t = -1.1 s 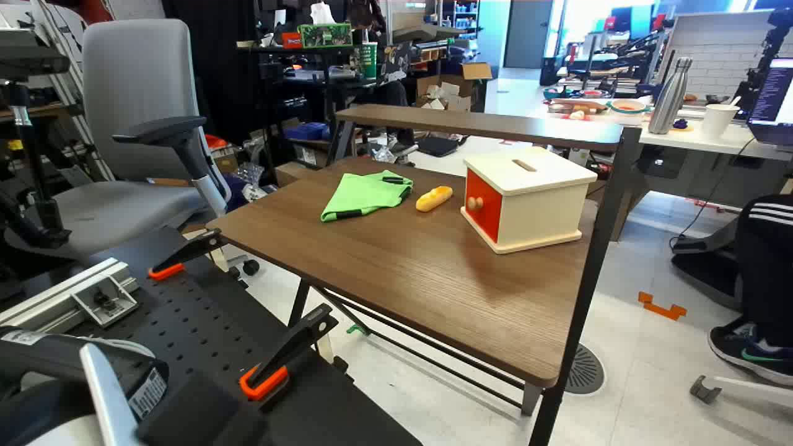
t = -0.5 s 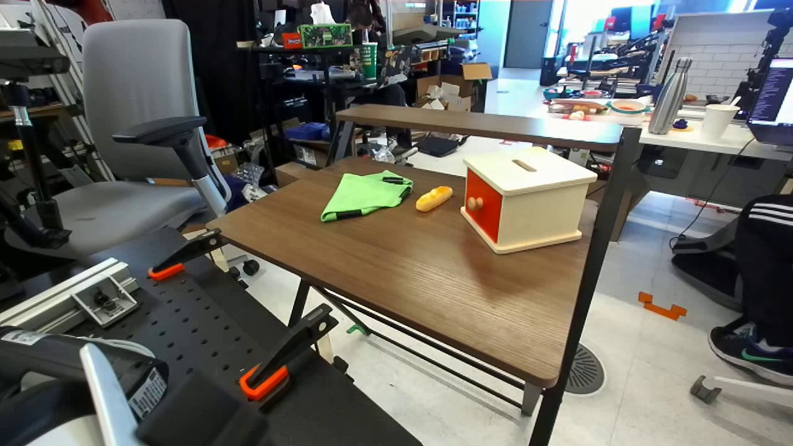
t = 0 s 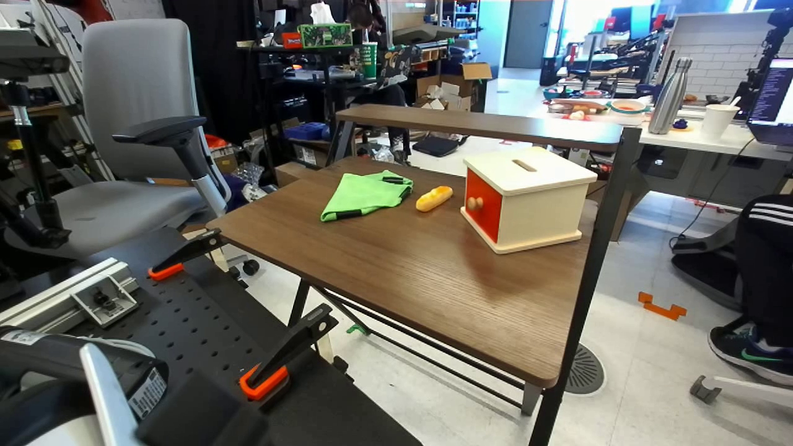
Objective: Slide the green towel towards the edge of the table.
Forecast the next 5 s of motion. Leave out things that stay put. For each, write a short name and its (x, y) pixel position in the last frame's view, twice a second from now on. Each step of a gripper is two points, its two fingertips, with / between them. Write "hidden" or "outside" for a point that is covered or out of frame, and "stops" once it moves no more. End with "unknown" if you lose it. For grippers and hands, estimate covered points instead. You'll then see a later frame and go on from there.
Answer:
green towel: (365, 195) (365, 195) (365, 195) (365, 195) (365, 195) (365, 195) (365, 195) (365, 195) (365, 196) (344, 202) (323, 209)
gripper: outside (304, 70)/(235, 78) (353, 108)/(301, 110) (387, 123)/(344, 125) (391, 156)/(351, 155) (391, 161)/(352, 160) (394, 176)/(354, 176) (386, 191)/(348, 192) (383, 199)/(346, 200) (371, 211)/(332, 214) (348, 217)/(307, 222)

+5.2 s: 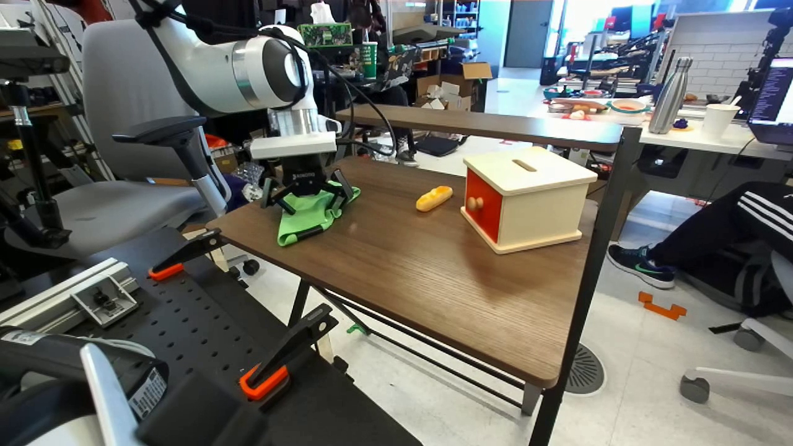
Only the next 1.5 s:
green towel: (315, 212) (291, 215) (276, 218) (277, 216)
gripper: (336, 221)/(293, 226) (313, 223)/(269, 232) (300, 224)/(255, 233) (299, 215)/(256, 224)

